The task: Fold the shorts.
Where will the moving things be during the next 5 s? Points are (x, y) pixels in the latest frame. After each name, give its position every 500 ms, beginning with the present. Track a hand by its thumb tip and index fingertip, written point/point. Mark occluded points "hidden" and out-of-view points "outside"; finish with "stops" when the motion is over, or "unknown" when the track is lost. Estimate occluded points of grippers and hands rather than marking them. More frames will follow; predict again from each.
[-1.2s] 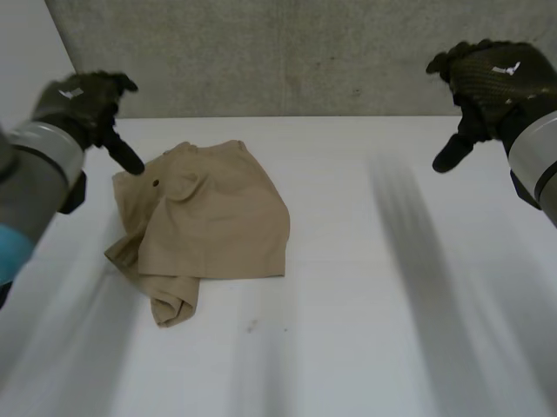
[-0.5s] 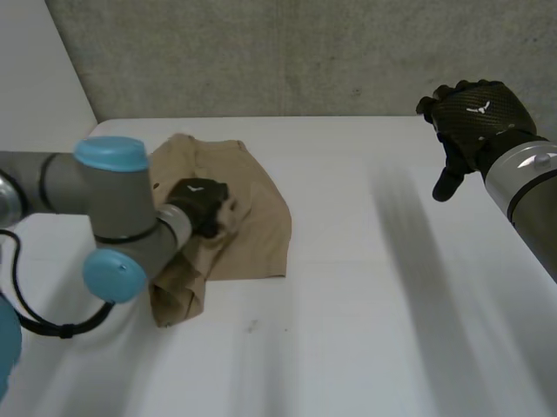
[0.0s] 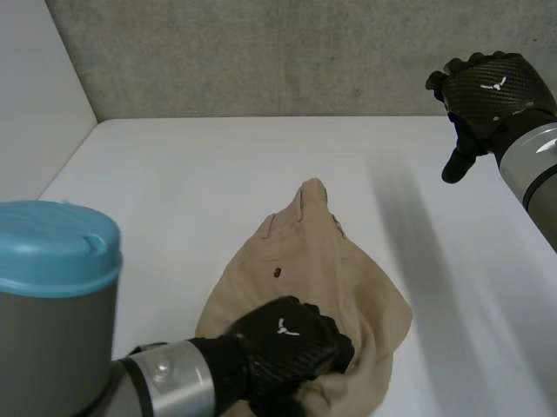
khaki shorts: (305, 317) (304, 321) (304, 324) (298, 303) (289, 266) (275, 275) (276, 272) (280, 264) (282, 215) (279, 114) (294, 216)
left robot hand: (305, 412)/(347, 361) (274, 409)/(303, 364) (243, 406)/(258, 368) (221, 374)/(232, 334) (205, 323)/(219, 277) (181, 372)/(208, 300) (176, 296)/(195, 222) (176, 229)/(184, 187) (168, 200)/(171, 174) (156, 126)/(157, 96) (172, 275)/(180, 242)
right robot hand: (448, 178)/(428, 86) (388, 196)/(369, 136) (329, 214)/(309, 187) (350, 256)/(314, 227) (427, 313)/(363, 261) (400, 240)/(372, 180) (360, 224)/(349, 182) (370, 205)/(360, 177) (389, 174)/(375, 143) (404, 107)/(387, 64) (399, 264)/(376, 228)

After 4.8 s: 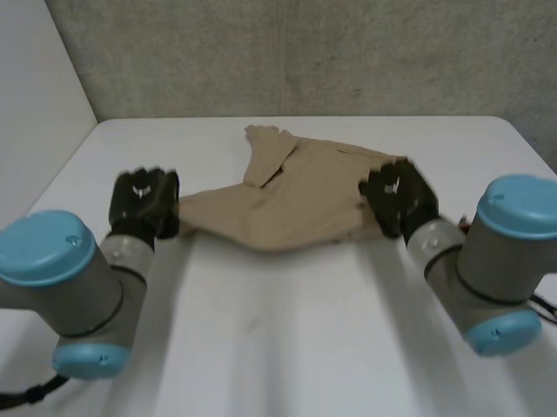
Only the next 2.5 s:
khaki shorts: (296, 193) (292, 250) (292, 289) stops
left robot hand: (172, 233)/(177, 207) (171, 339)/(185, 295) (178, 403)/(218, 309) (212, 277)/(249, 218) (228, 224)/(252, 195) (208, 235)/(230, 203)
right robot hand: (387, 230)/(366, 195) (416, 315)/(391, 278) (440, 352)/(407, 315) (438, 347)/(405, 308) stops

